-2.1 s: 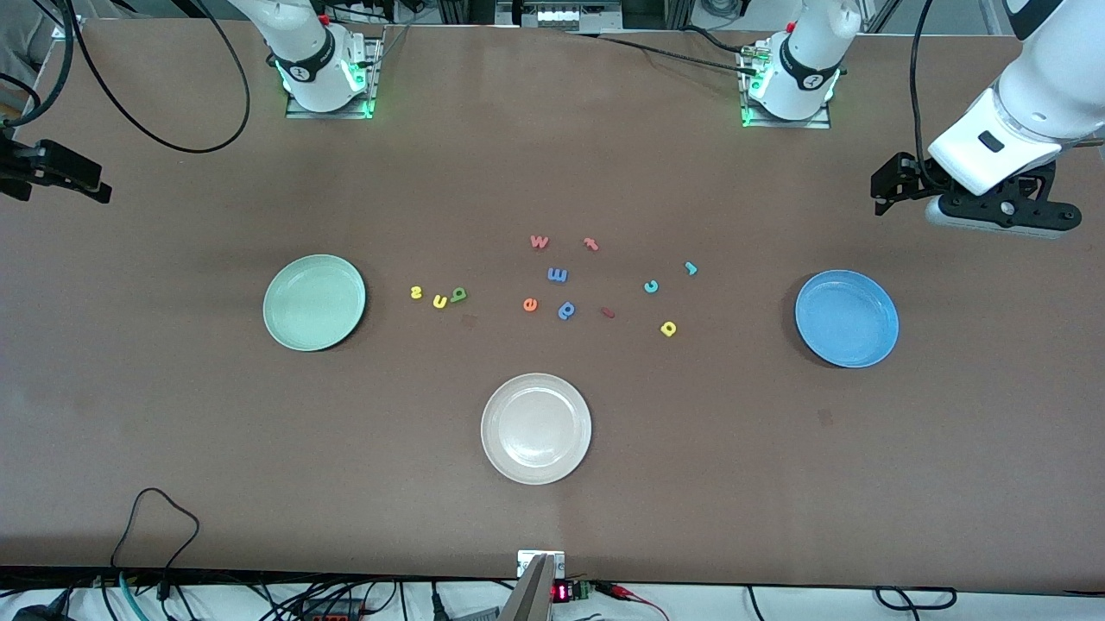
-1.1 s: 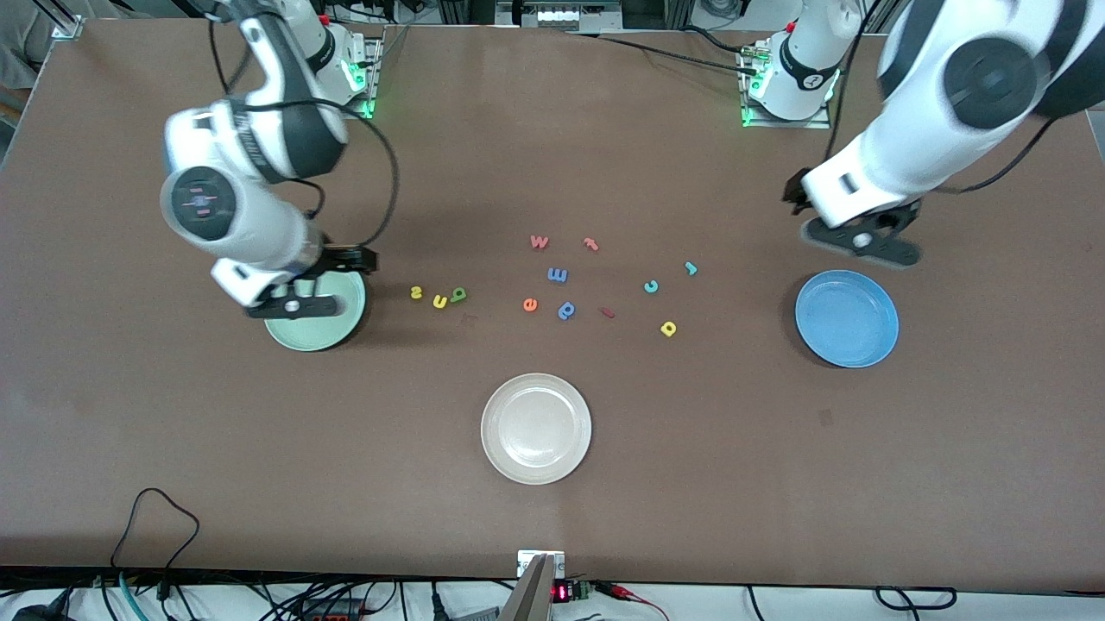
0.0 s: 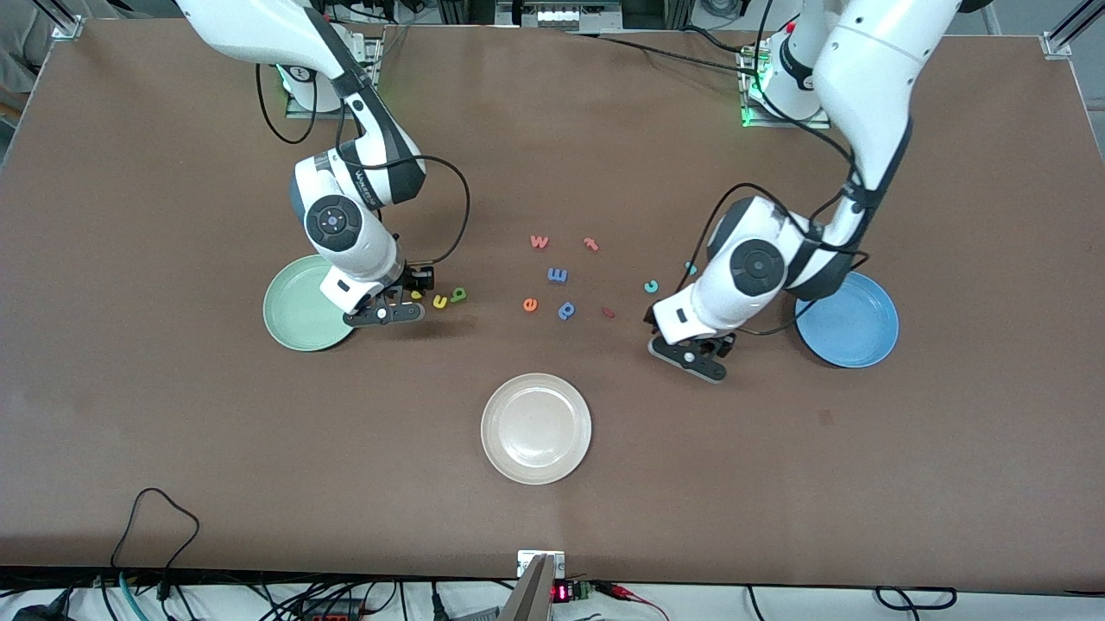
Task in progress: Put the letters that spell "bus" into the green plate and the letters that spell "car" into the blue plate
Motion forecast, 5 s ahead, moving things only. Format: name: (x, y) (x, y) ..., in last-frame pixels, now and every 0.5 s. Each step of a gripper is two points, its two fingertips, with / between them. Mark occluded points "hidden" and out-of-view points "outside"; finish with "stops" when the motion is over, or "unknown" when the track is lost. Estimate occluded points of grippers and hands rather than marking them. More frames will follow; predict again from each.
robot's left gripper: (655, 331)/(698, 351) (651, 324)/(681, 339) (666, 328)/(678, 335) (745, 330)/(759, 336) (837, 325)/(851, 331) (822, 316)/(855, 332) (722, 288)/(770, 300) (625, 280)/(669, 278) (641, 292)/(670, 290) (642, 293)/(663, 291) (639, 289)/(658, 287)
robot's right gripper: (394, 295)/(425, 293) (399, 299)/(427, 297) (402, 300)/(429, 297) (410, 301)/(429, 299) (414, 301)/(424, 300) (315, 321)/(326, 321) (281, 321)/(292, 321) (304, 315)/(314, 314) (287, 317)/(325, 314) (355, 299)/(384, 302) (413, 294)/(433, 299)

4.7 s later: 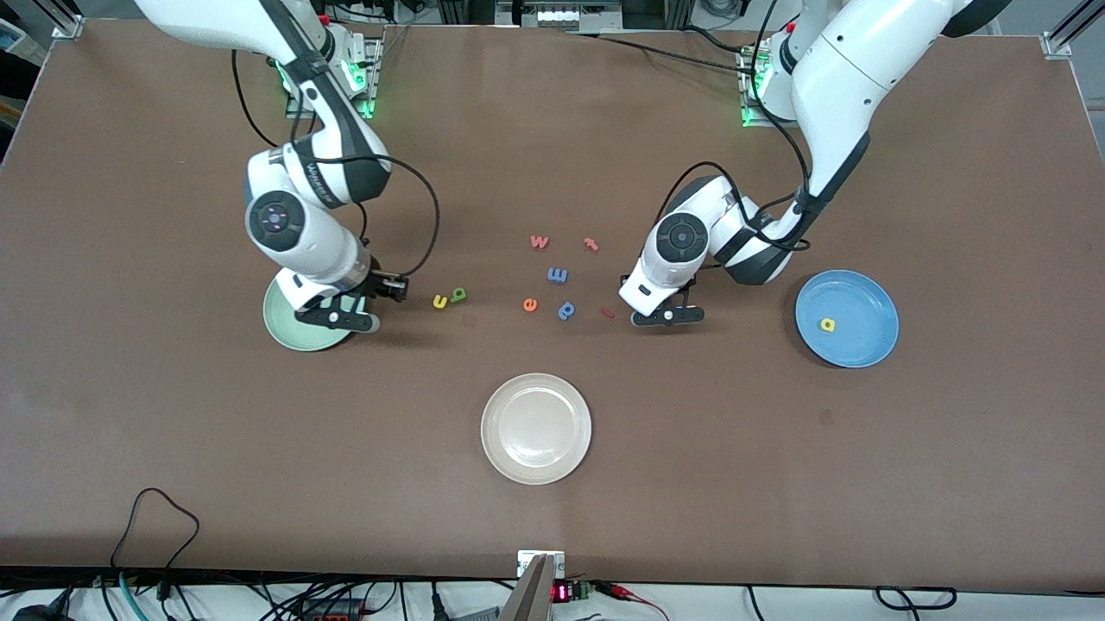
robot's left gripper: (641, 292)/(662, 291) (641, 288)/(656, 286) (647, 286)/(660, 285) (696, 294)/(710, 294) (826, 325)/(841, 327) (834, 306)/(867, 312) (750, 277)/(799, 284) (681, 273)/(724, 264) (687, 273)/(706, 267) (684, 275)/(702, 271) (686, 274)/(696, 272)
robot's right gripper: (380, 295)/(402, 299) (418, 297)/(439, 302) (436, 299)/(456, 303) (429, 304)/(449, 309) (430, 305)/(451, 310) (433, 305)/(452, 309) (438, 307)/(449, 309) (370, 323)/(382, 325) (310, 316)/(322, 318) (318, 311)/(336, 313) (325, 307)/(368, 314)

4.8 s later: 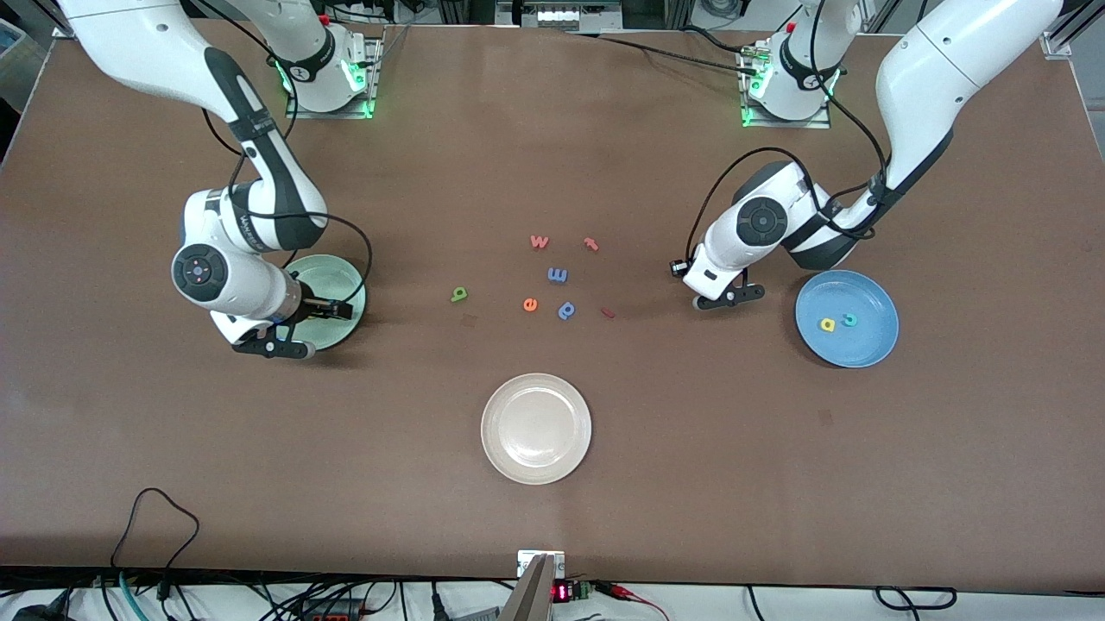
green letter b: (458, 295) (458, 295) (458, 295) hidden hidden hidden hidden hidden (314, 323) stops
robot's left gripper: (685, 274)/(699, 271) (690, 273)/(698, 271) (748, 290)/(756, 289) (832, 316)/(841, 316) (824, 311)/(858, 312) (809, 295)/(865, 296) (854, 273)/(918, 281) (853, 249)/(919, 257) (876, 246)/(945, 245) (895, 211)/(966, 212) (888, 209)/(958, 210)
robot's right gripper: (308, 311)/(346, 316) (396, 292)/(435, 303) (431, 290)/(454, 296) (458, 284)/(482, 287) (452, 293)/(476, 295) (457, 297)/(473, 299) (446, 307)/(460, 308) (322, 321)/(337, 323) (306, 312)/(327, 314) (241, 310)/(293, 315) (91, 205)/(160, 210)

